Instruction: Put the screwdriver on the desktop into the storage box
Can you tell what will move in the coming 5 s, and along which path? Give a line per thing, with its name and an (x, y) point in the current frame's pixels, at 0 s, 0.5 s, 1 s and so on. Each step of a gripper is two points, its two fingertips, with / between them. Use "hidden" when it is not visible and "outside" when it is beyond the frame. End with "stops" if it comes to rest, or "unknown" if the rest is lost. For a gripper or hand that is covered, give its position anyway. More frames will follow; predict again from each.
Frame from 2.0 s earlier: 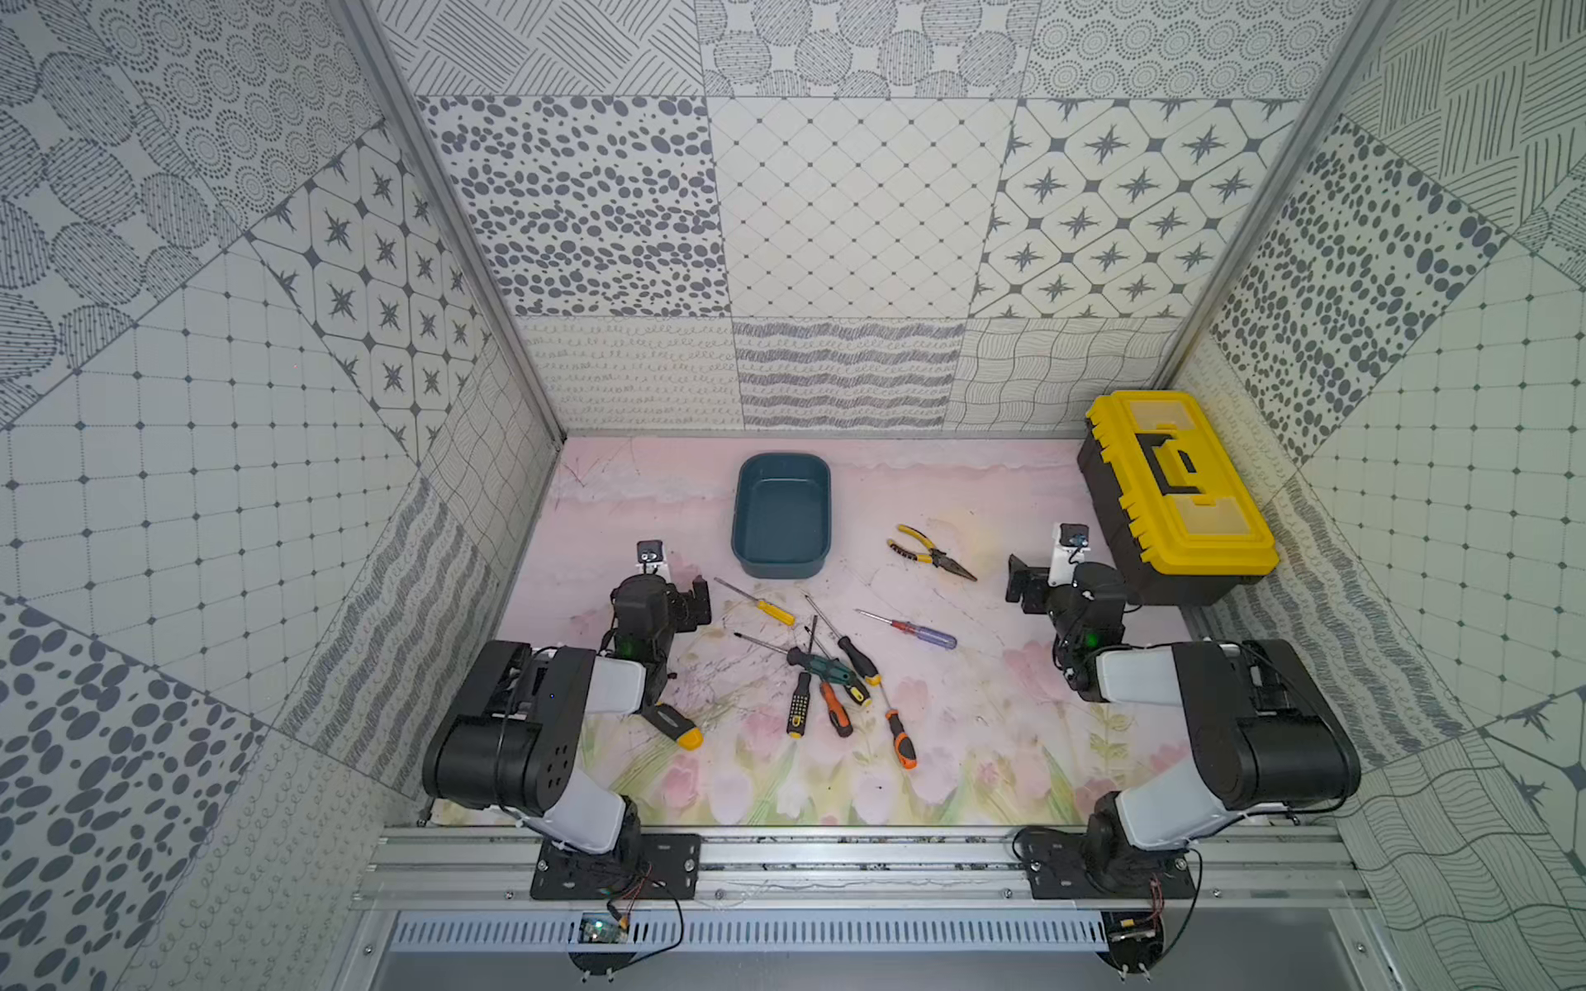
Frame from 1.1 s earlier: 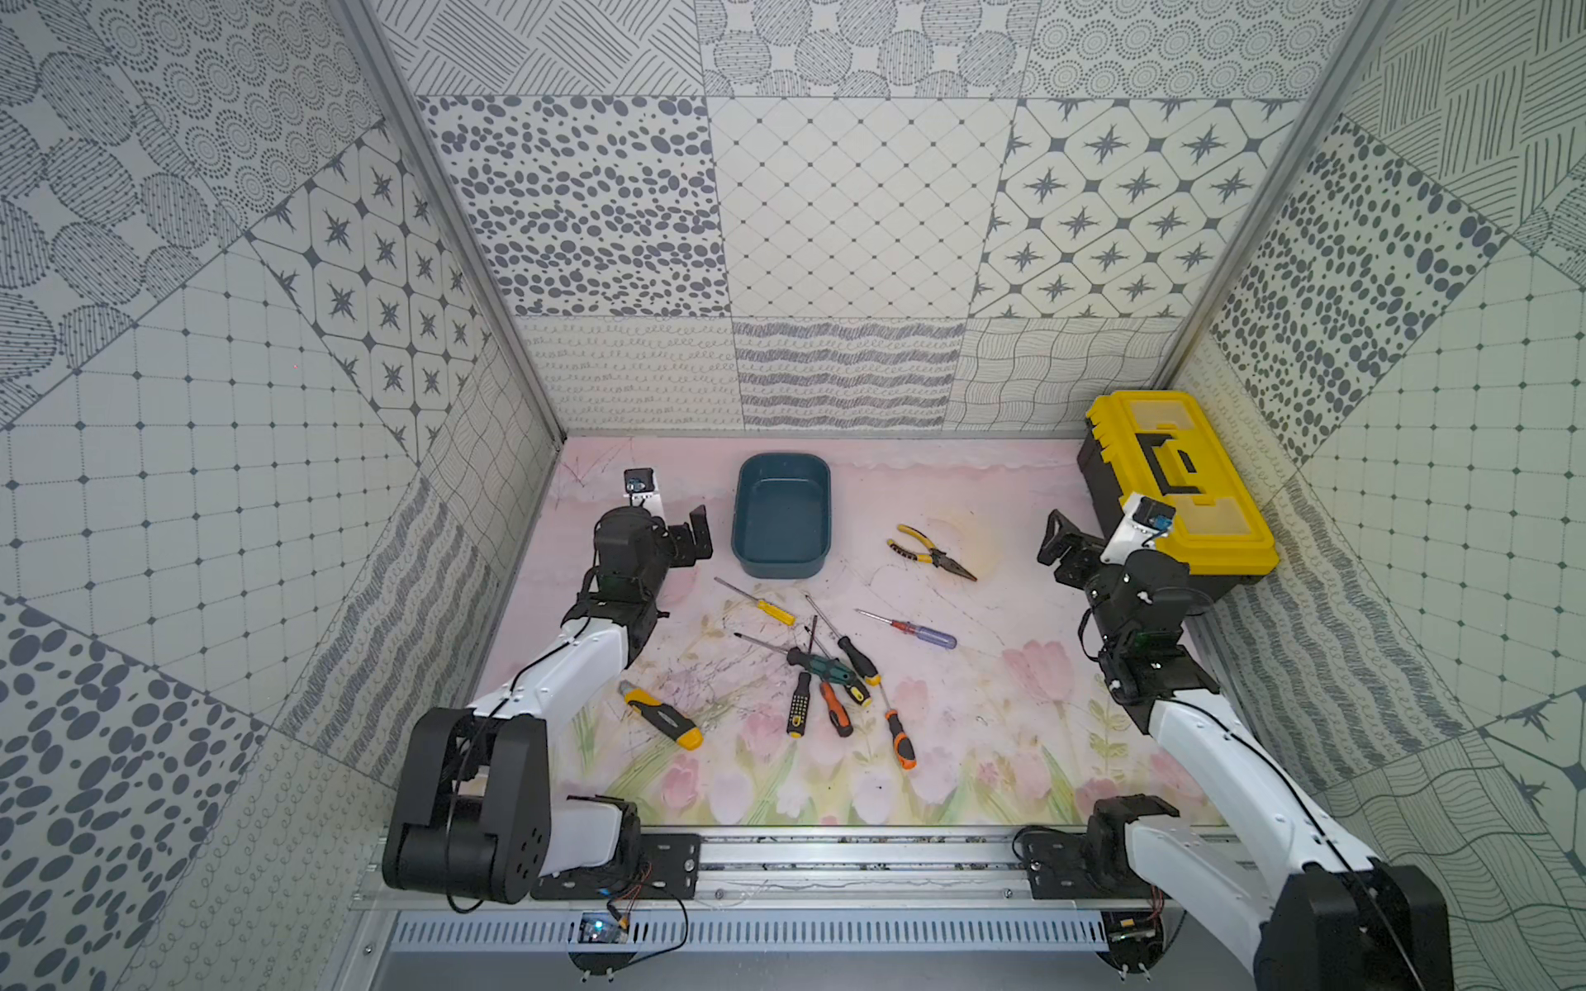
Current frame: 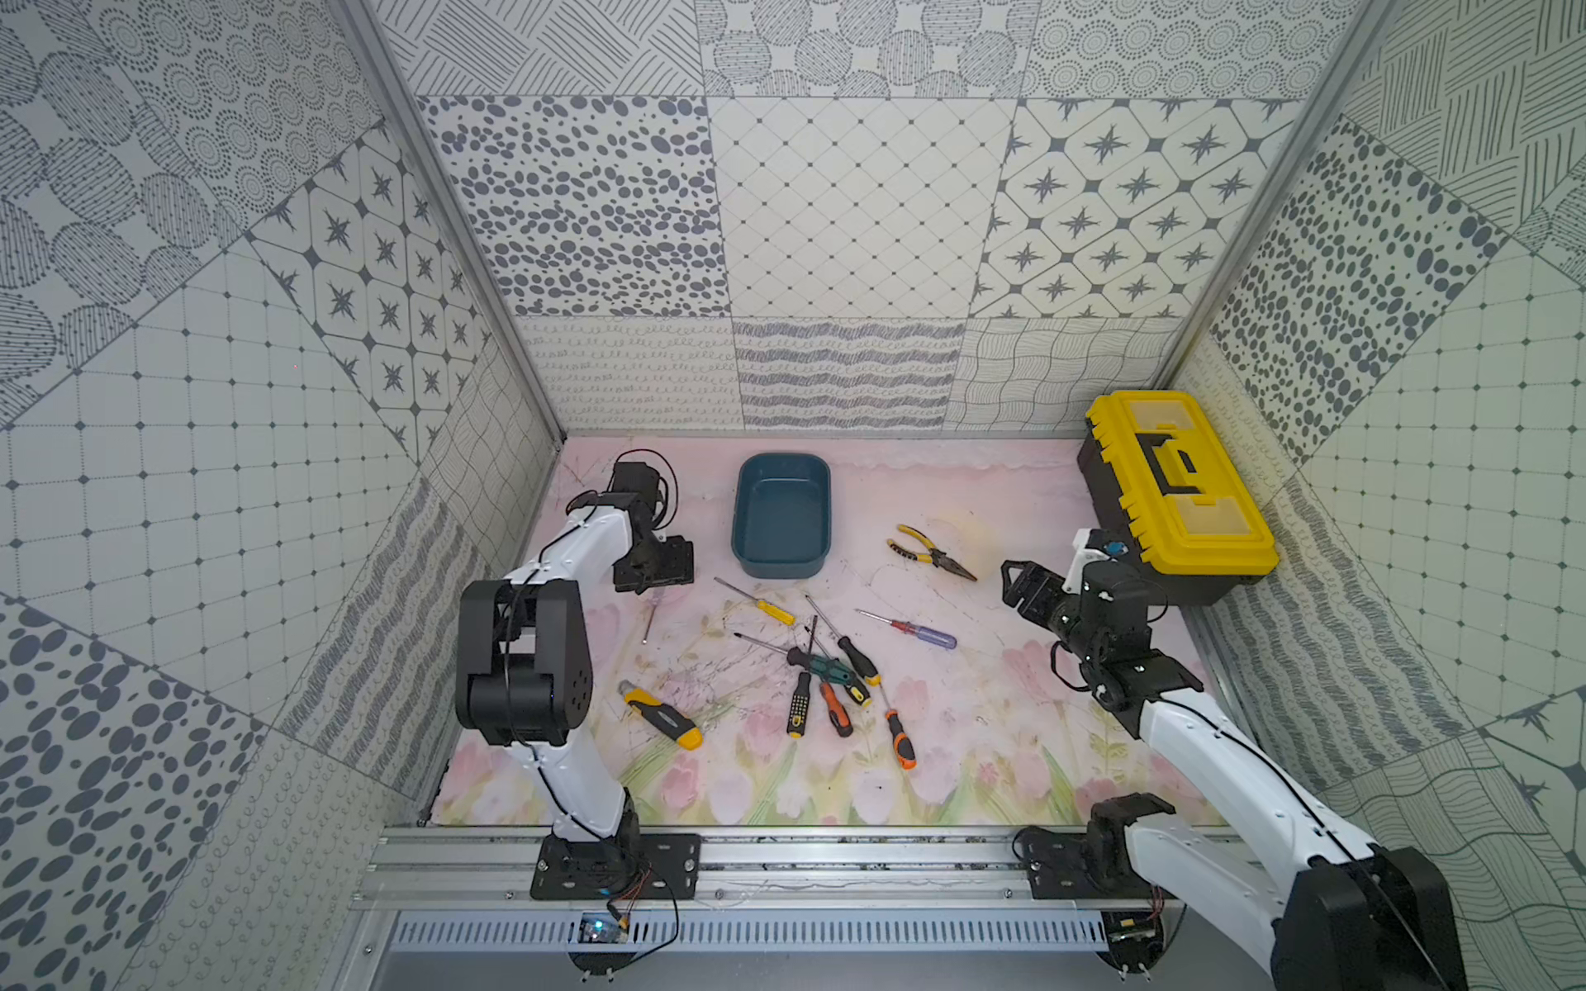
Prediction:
clear-handled screwdriver: (652, 602) (652, 602) (656, 601) (667, 597) hidden hidden (927, 686) stops
robot's left gripper: (649, 584)/(691, 579) (652, 589)/(680, 587) (660, 589)/(669, 589) (672, 577)/(682, 578) (853, 635)/(858, 646) (940, 678)/(938, 690) (956, 678)/(948, 705) (922, 582)/(933, 645) (754, 549)/(810, 556) (709, 581)/(754, 552) (707, 583)/(748, 549)
robot's right gripper: (1005, 565)/(1044, 585) (1016, 554)/(1056, 573) (1023, 549)/(1060, 567) (1020, 547)/(1055, 564) (1014, 552)/(1050, 567) (1042, 570)/(1083, 584) (1032, 592)/(1075, 602) (993, 587)/(1033, 588) (925, 671)/(963, 660) (929, 697)/(947, 691) (934, 704)/(944, 699)

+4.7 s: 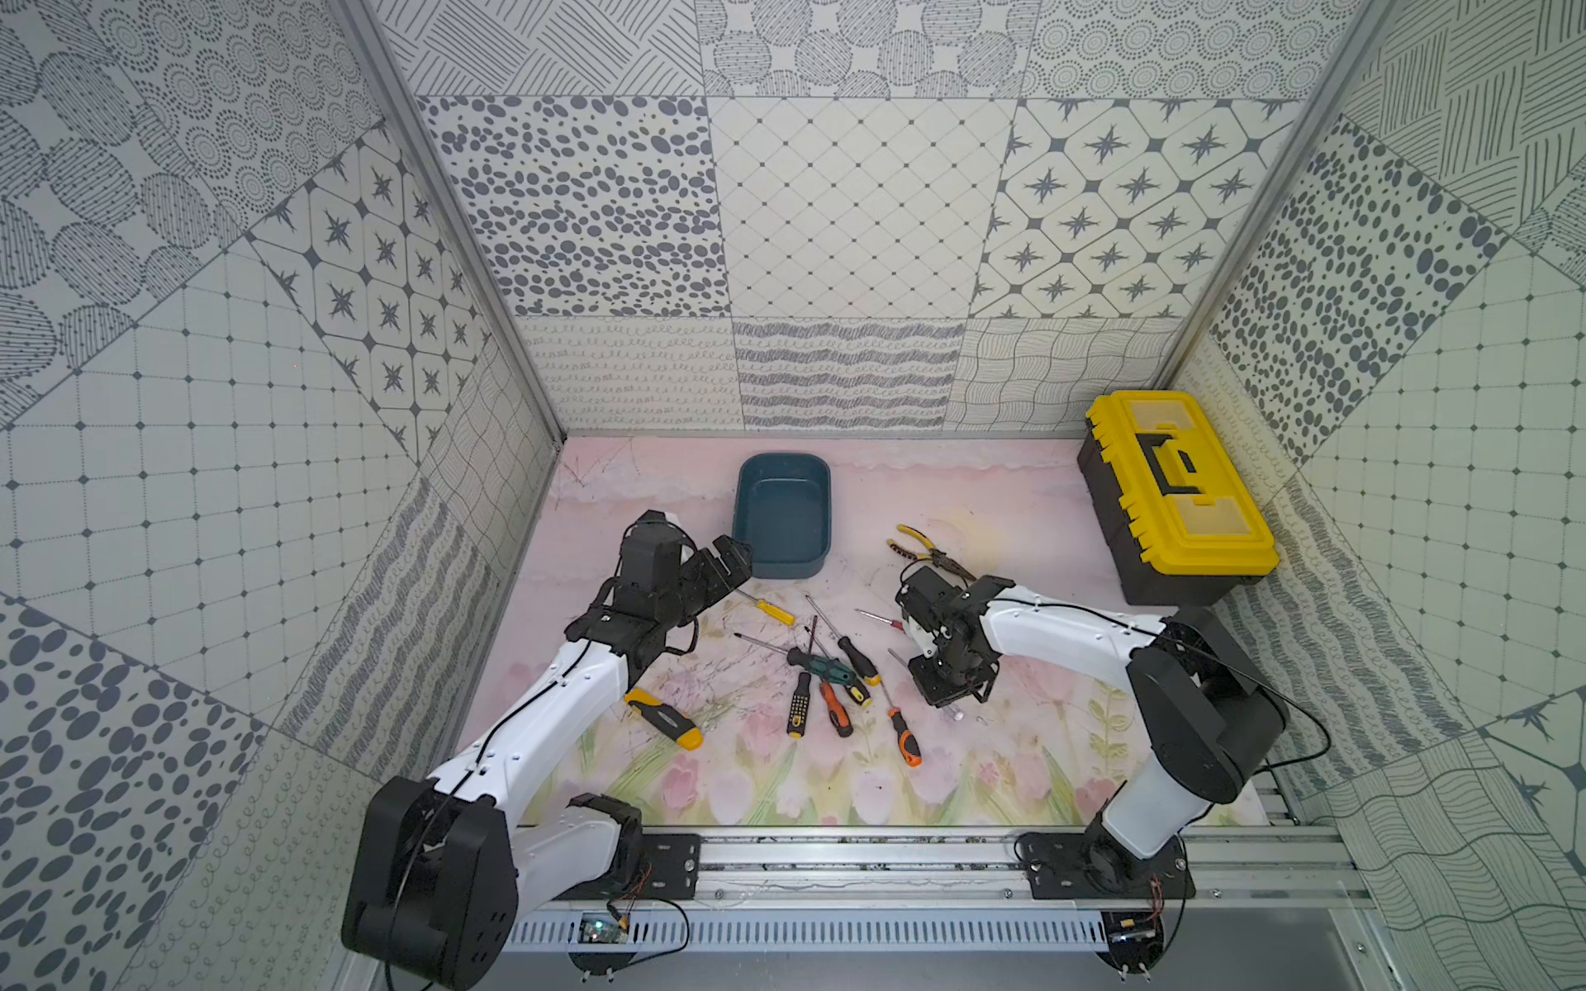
clear-handled screwdriver: (927, 686) (927, 683) (864, 571) (787, 526) (769, 531) stops
green and black screwdriver: (803, 661) (803, 661) (803, 661) (803, 661) (803, 661) (803, 661) (803, 661) (803, 661) (803, 656) (799, 636) (794, 596)
robot's left gripper: (709, 582)/(751, 550) (705, 582)/(745, 547) (685, 596)/(724, 558) (677, 624)/(709, 589) (689, 641)/(718, 610) (690, 643)/(719, 609) (690, 646)/(719, 610) (688, 652)/(715, 614) stops
robot's right gripper: (930, 701)/(945, 695) (933, 705)/(944, 700) (867, 599)/(878, 596) (758, 504)/(769, 506) (764, 527)/(784, 530) (778, 551)/(800, 544) (790, 665)/(808, 647) (792, 665)/(806, 651) (797, 664)/(807, 653) (800, 665)/(810, 654) (776, 584)/(791, 580)

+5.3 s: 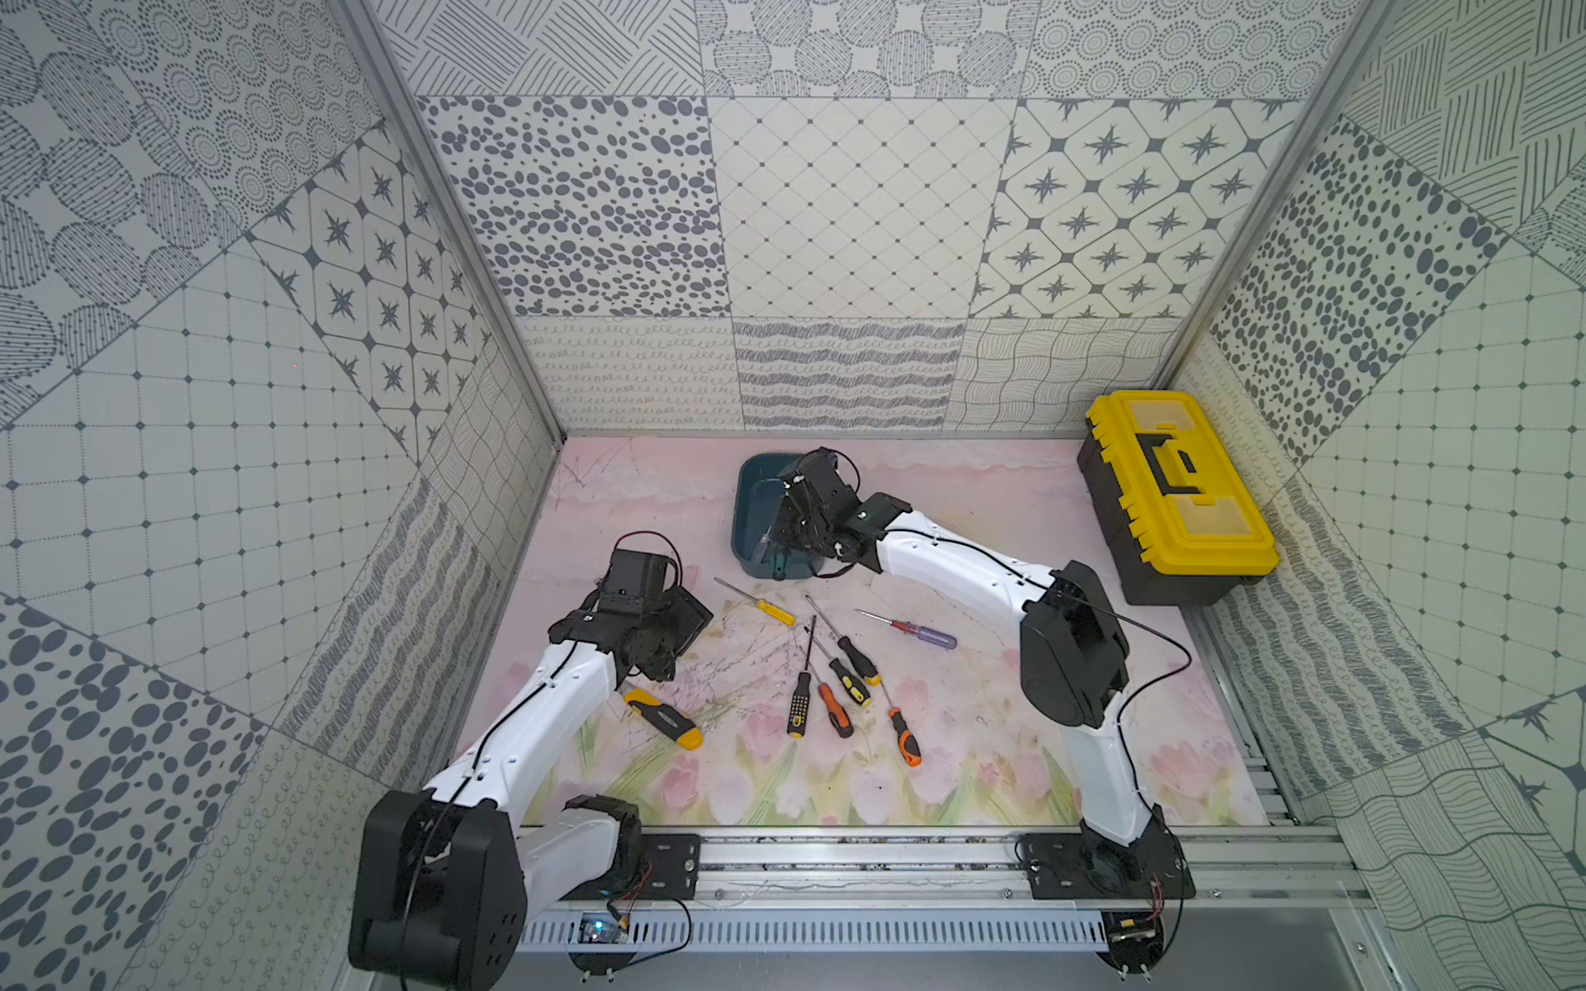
yellow screwdriver: (758, 602) (758, 602) (758, 602) (758, 602) (758, 602) (758, 602) (758, 602) hidden (782, 527) (802, 521) (796, 528)
robot's left gripper: (677, 650)/(705, 614) (680, 658)/(711, 623) (709, 655)/(736, 626) (738, 626)/(761, 601) (759, 622)/(779, 603) (764, 628)/(784, 610) (766, 629)/(773, 622) (742, 618)/(750, 611) (801, 534)/(811, 532) (816, 532)/(825, 533) (794, 541)/(815, 548)
robot's right gripper: (774, 523)/(788, 527) (772, 504)/(785, 509) (779, 512)/(799, 519) (807, 511)/(831, 517) (884, 551)/(910, 557) (902, 569)/(928, 575) (905, 573)/(931, 579) (901, 576)/(927, 582) (909, 580)/(935, 587) (915, 587)/(941, 593) (921, 595)/(948, 602)

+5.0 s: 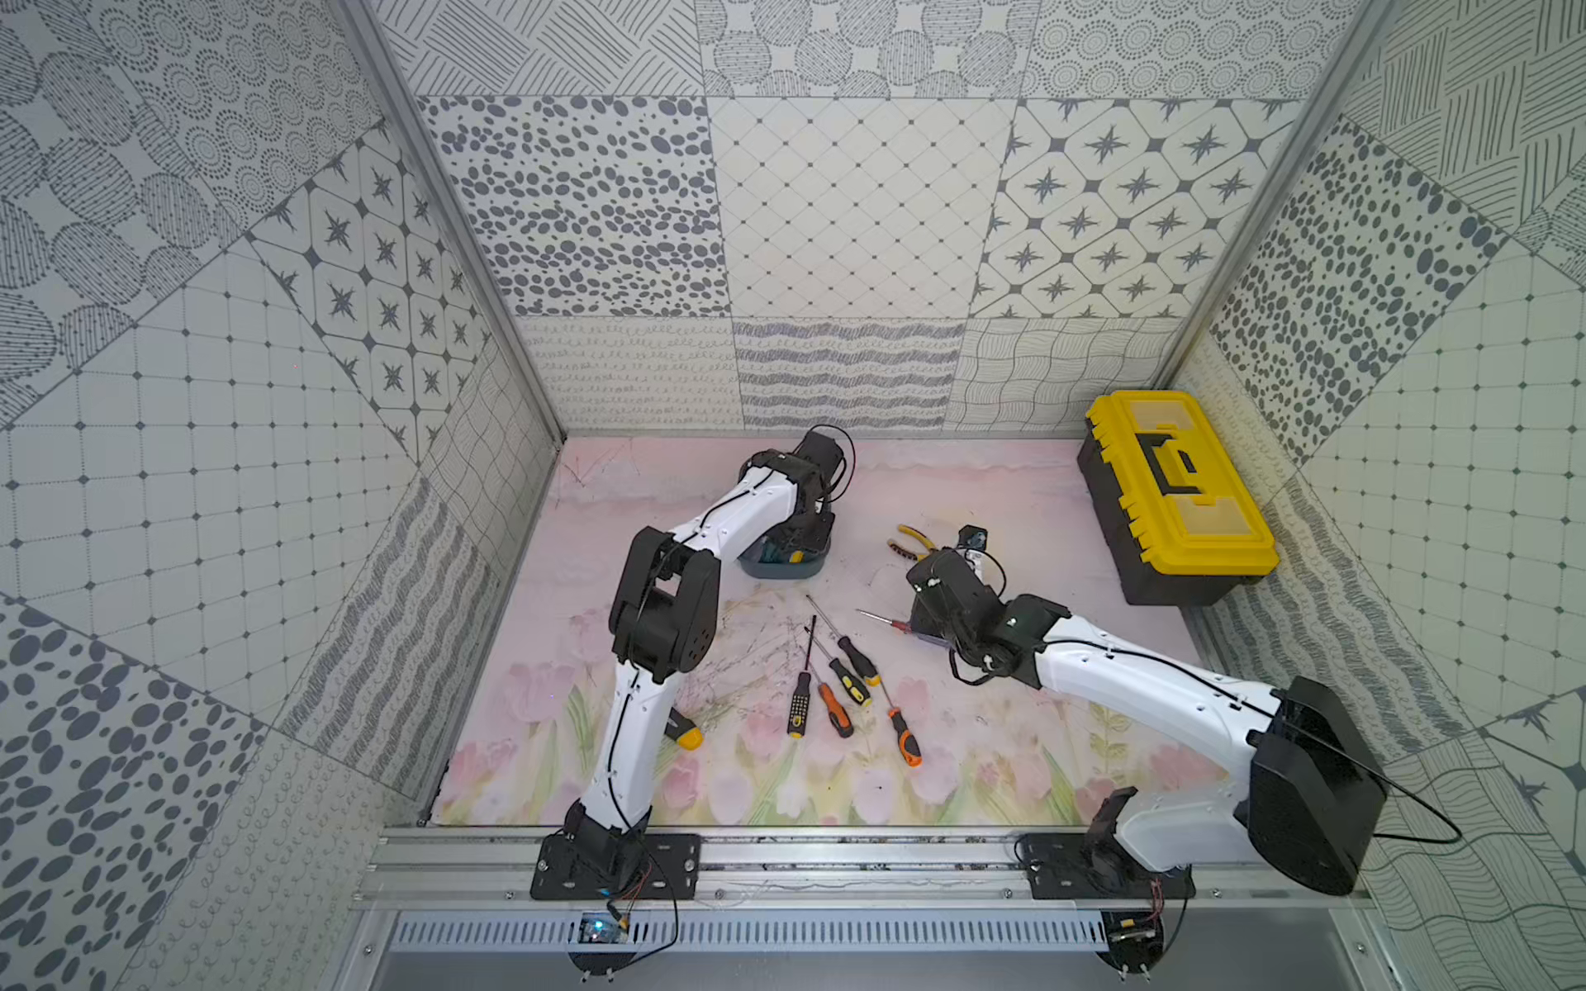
teal storage box: (781, 515) (781, 515) (781, 515) (778, 522) (763, 552) (748, 577) stops
clear-handled screwdriver: hidden hidden (768, 533) (765, 540) (750, 575) (748, 600) (748, 600) (748, 600) (748, 600) hidden (748, 600)
green and black screwdriver: (781, 523) (781, 523) (781, 523) (777, 530) (763, 563) (761, 590) stops
yellow screwdriver: (796, 528) (796, 528) (796, 528) (792, 536) (777, 572) (773, 597) stops
black screwdriver with yellow cap: (845, 642) (845, 642) (845, 642) (845, 642) (845, 642) (845, 642) (845, 642) (851, 634) (783, 567) (726, 573) (726, 590)
robot's left gripper: (796, 542)/(814, 547) (756, 502)/(801, 507) (735, 522)/(758, 522) (736, 535)/(740, 535) (710, 580)/(714, 580) (680, 599)/(711, 592) (682, 619)/(711, 604) (682, 624)/(710, 607) (680, 642)/(706, 624) (666, 644)/(692, 626) (674, 654)/(704, 639)
robot's right gripper: (921, 595)/(948, 601) (919, 594)/(947, 601) (906, 587)/(934, 593) (904, 587)/(931, 592) (882, 612)/(908, 611) (845, 644)/(867, 639) (845, 653)/(859, 648) (853, 650)/(864, 646) (773, 575)/(784, 575) (709, 581)/(720, 584) (707, 564)/(730, 568)

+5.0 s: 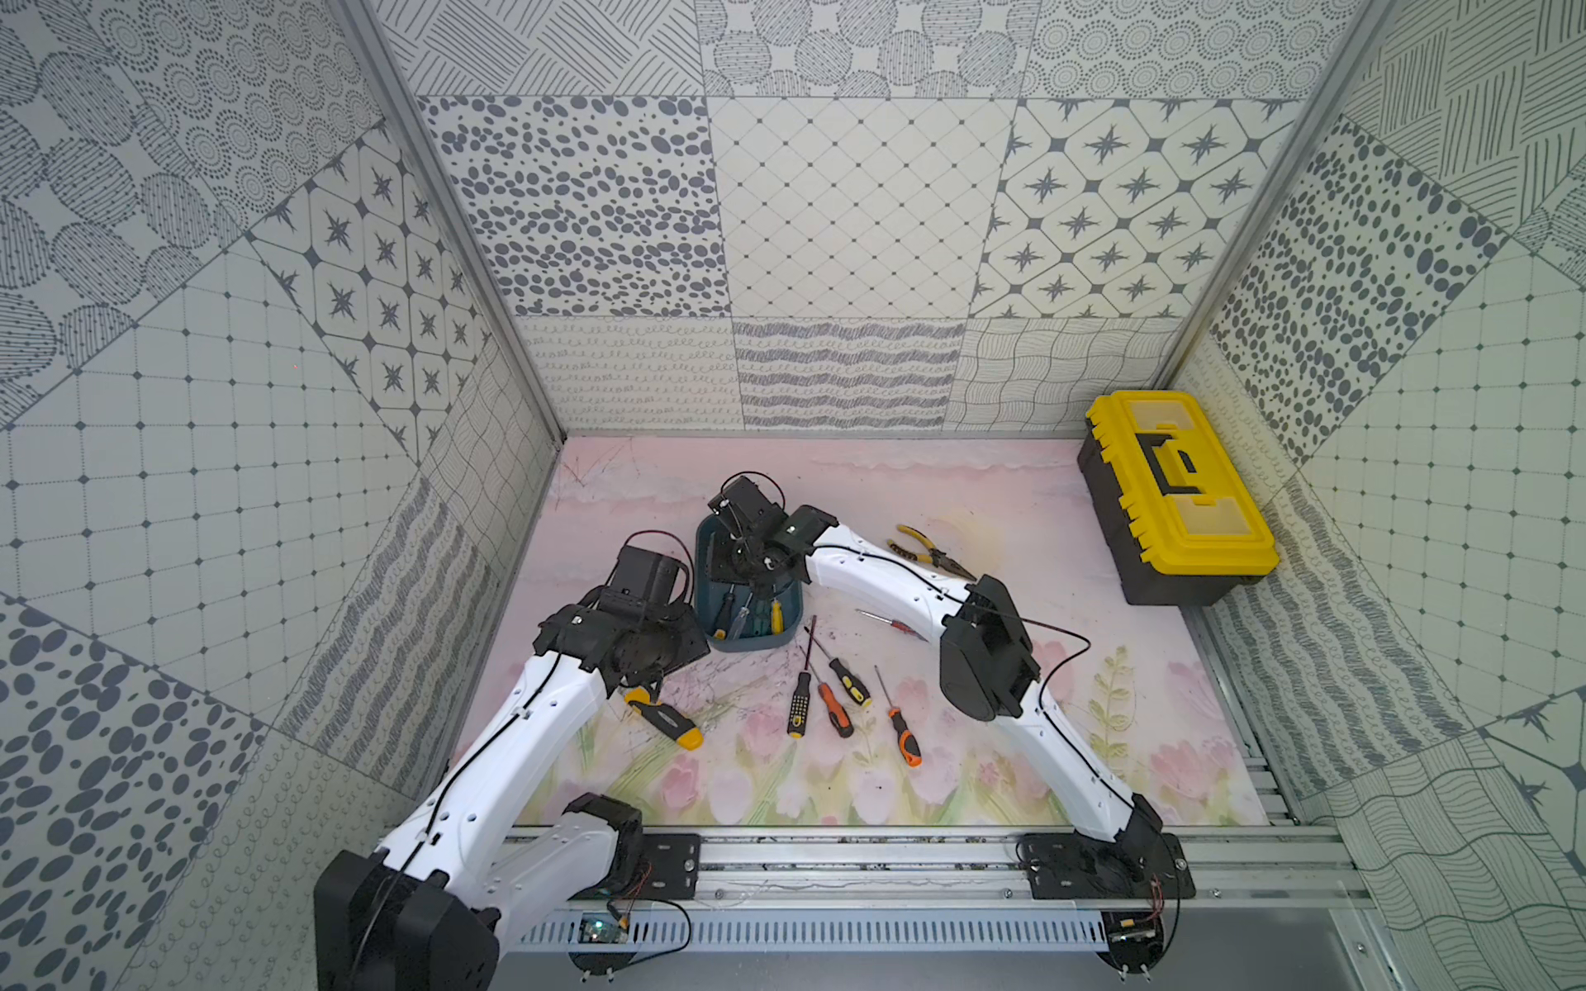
long black screwdriver: (803, 679) (803, 679) (803, 679) (803, 679) (805, 663) (769, 587) (740, 576) stops
robot's left gripper: (674, 654)/(704, 639) (751, 691)/(790, 690) (779, 710)/(819, 714) (793, 715)/(810, 718) (796, 700)/(813, 702) (753, 611)/(770, 611) (724, 606)/(747, 608) (723, 584)/(753, 581) (720, 630)/(745, 613) (716, 631)/(738, 611) (703, 630)/(723, 608)
robot's right gripper: (707, 564)/(730, 568) (877, 587)/(900, 594) (935, 610)/(956, 619) (944, 608)/(964, 617) (944, 606)/(963, 614) (926, 588)/(944, 596) (925, 586)/(942, 594) (865, 621)/(885, 621) (841, 664)/(861, 658) stops

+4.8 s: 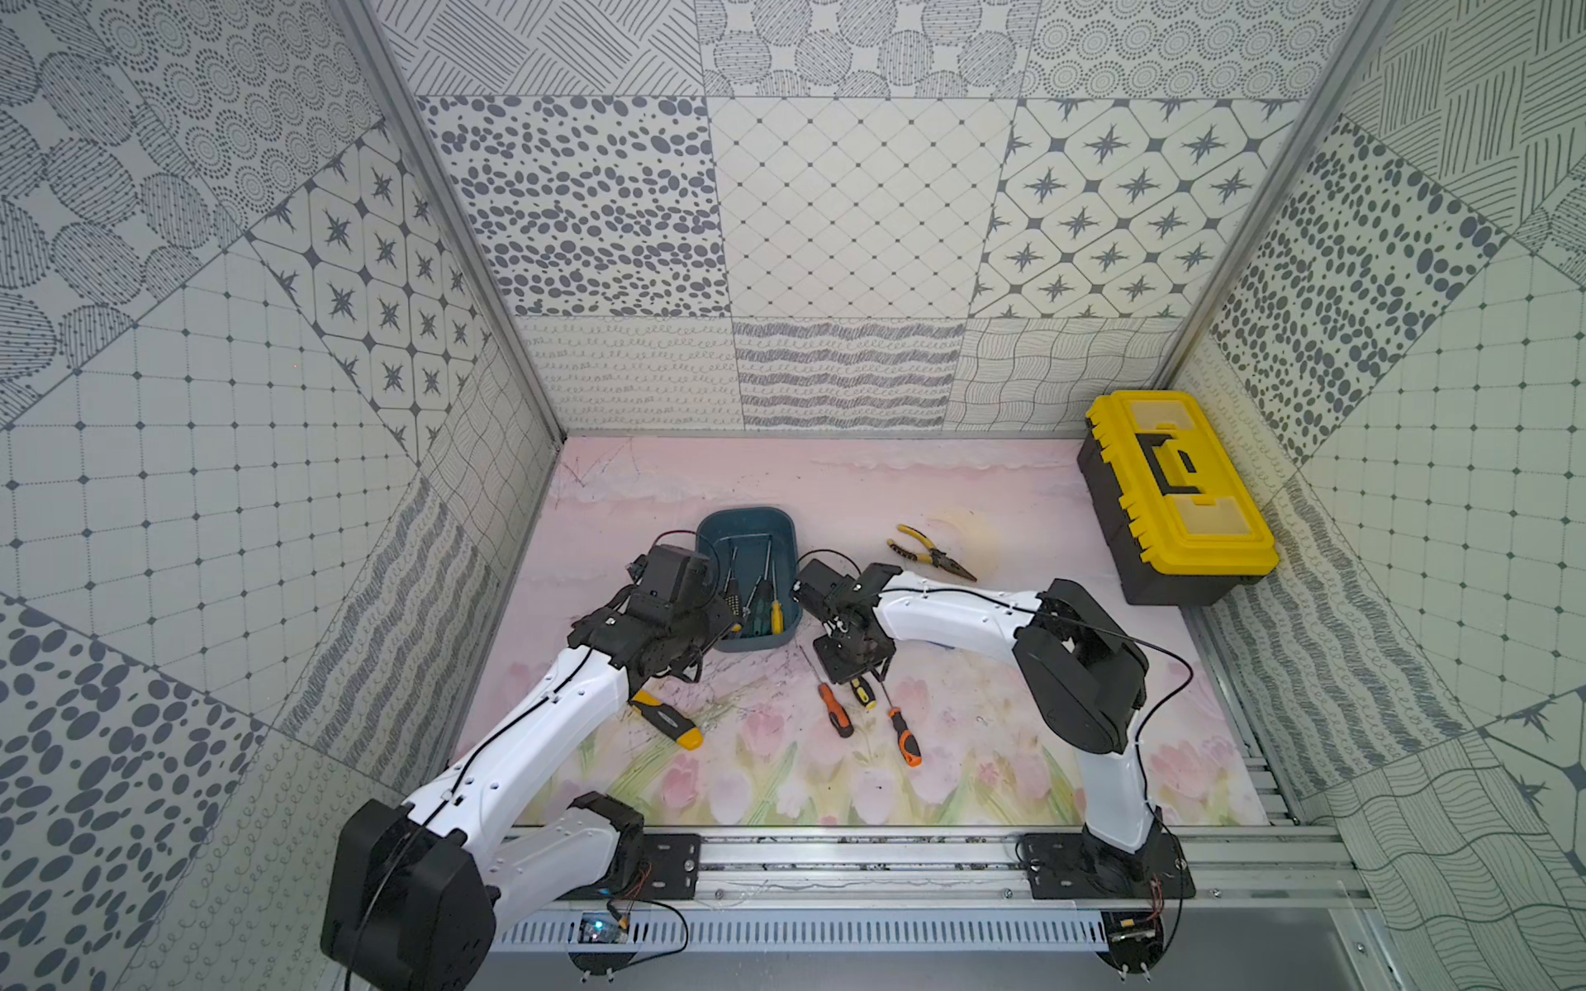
short black and yellow screwdriver: (845, 669) (808, 588) (745, 571) (747, 587) stops
orange and black screwdriver: (828, 694) (828, 694) (828, 694) (828, 694) (828, 694) (828, 694) (828, 694) (828, 696) (840, 700) (814, 656) (768, 587)
robot's left gripper: (708, 631)/(729, 610) (688, 637)/(708, 614) (678, 663)/(697, 639) (675, 673)/(695, 650) (692, 681)/(719, 658) (784, 704)/(824, 691) (820, 710)/(849, 705) (823, 707)/(835, 704) (832, 712)/(844, 710) (834, 662)/(847, 660) (768, 601)/(779, 599)
robot's right gripper: (844, 669)/(853, 665) (805, 591)/(816, 589) (725, 564)/(734, 564) (729, 582)/(748, 582) (770, 560)/(796, 560) (930, 617)/(954, 624) (952, 630)/(975, 638) (952, 633)/(975, 641) (950, 636)/(973, 644) (950, 635)/(972, 643) (933, 621)/(953, 628)

